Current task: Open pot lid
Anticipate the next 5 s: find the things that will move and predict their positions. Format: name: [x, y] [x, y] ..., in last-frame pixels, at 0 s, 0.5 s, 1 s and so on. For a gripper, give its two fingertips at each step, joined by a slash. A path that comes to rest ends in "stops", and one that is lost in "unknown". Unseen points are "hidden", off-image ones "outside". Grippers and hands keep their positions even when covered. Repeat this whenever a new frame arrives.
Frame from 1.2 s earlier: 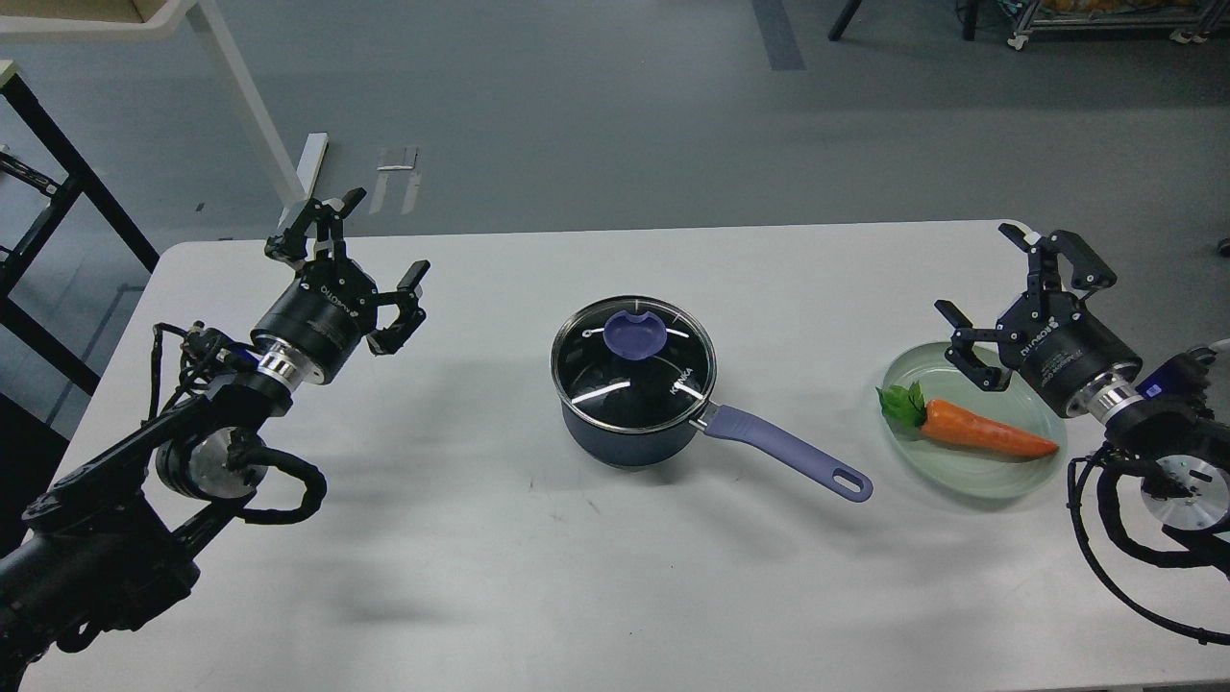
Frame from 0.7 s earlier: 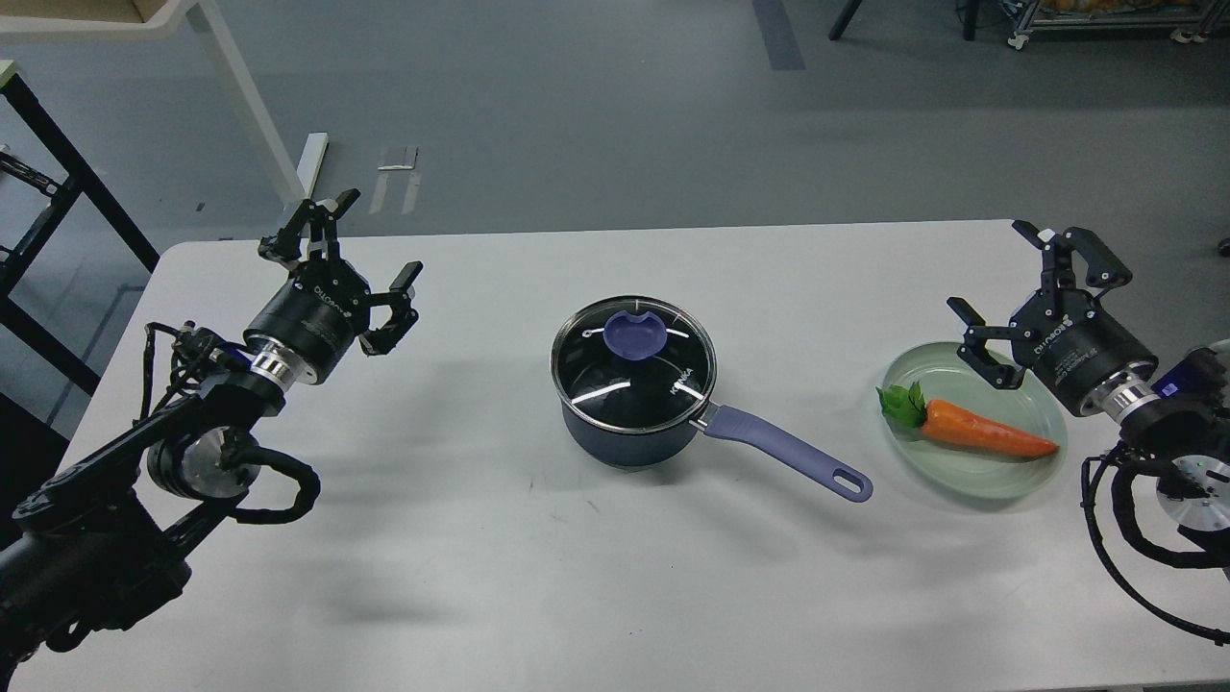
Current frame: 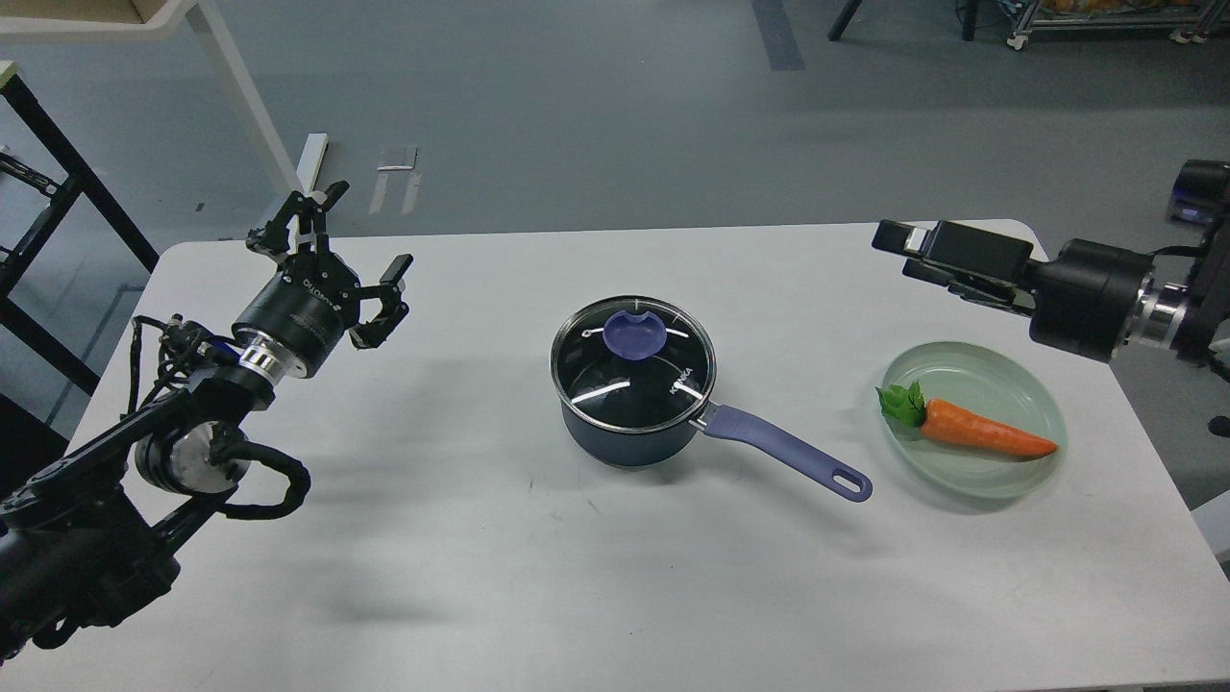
glass lid with blue knob: [634, 363] [634, 363] [634, 363] [634, 363] [630, 366] [624, 372] [628, 371] [630, 371] [632, 371] [613, 340] [506, 360]
robot's left gripper: [344, 185]/[404, 252] [336, 180]/[397, 248] [338, 179]/[399, 247] [343, 179]/[405, 246] [341, 172]/[403, 240] [487, 172]/[460, 203] [612, 346]/[575, 279] [655, 379]/[620, 313] [668, 367]/[644, 325] [665, 356]/[651, 328] [488, 294]/[471, 264]
robot's right gripper: [874, 229]/[900, 258] [783, 405]/[823, 358] [768, 473]/[798, 420] [761, 472]/[777, 441] [769, 474]/[779, 455] [772, 468]/[781, 449] [775, 467]/[785, 448] stops

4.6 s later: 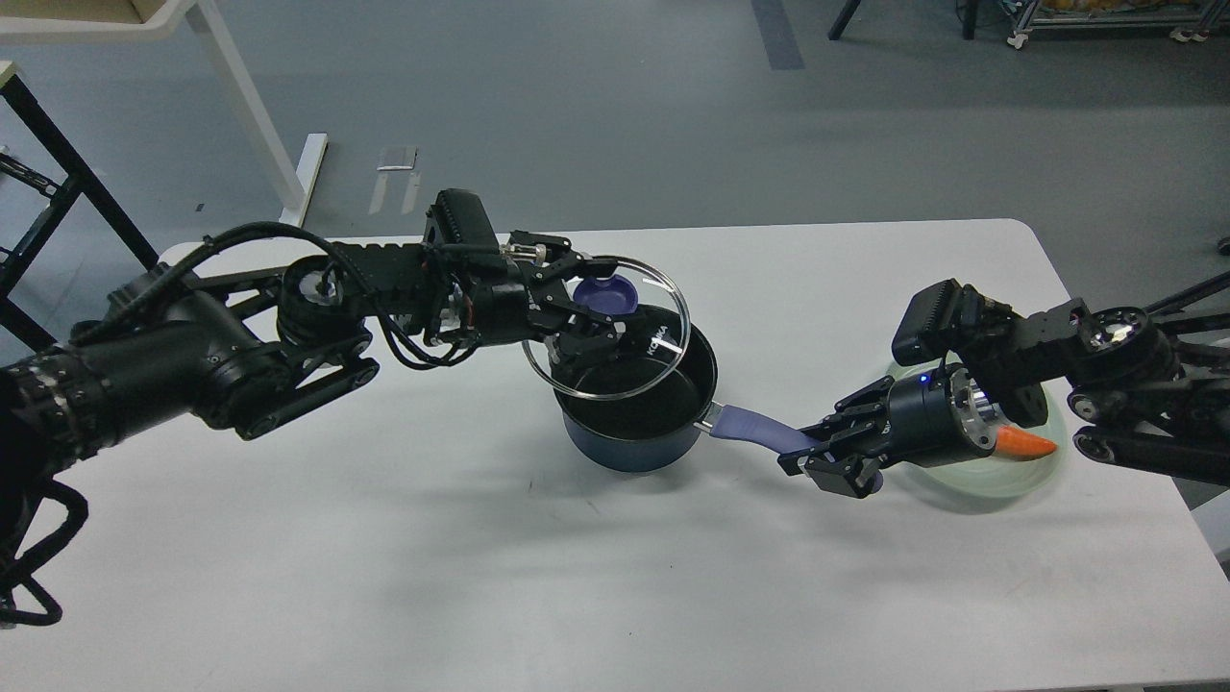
glass lid with blue knob: [605, 327] [464, 374] [327, 423] [319, 444] stops
robot's left gripper: [640, 314]/[625, 286] [428, 326]/[410, 298] [351, 407]/[328, 381] [346, 436]/[315, 407] [351, 439]/[299, 395] [329, 216]/[286, 243] [298, 92]/[323, 170] [300, 93]/[339, 175] [315, 110]/[355, 190] [334, 147]/[378, 223] [352, 161]/[399, 234]
robot's right gripper: [778, 467]/[789, 447] [782, 465]/[793, 445] [788, 462]/[799, 443] [789, 464]/[800, 445] [789, 462]/[801, 443] [791, 462]/[802, 443] [790, 467]/[803, 444] [796, 437]/[834, 391] [863, 167]/[885, 216] [973, 132]/[925, 211] [968, 164]/[909, 243]

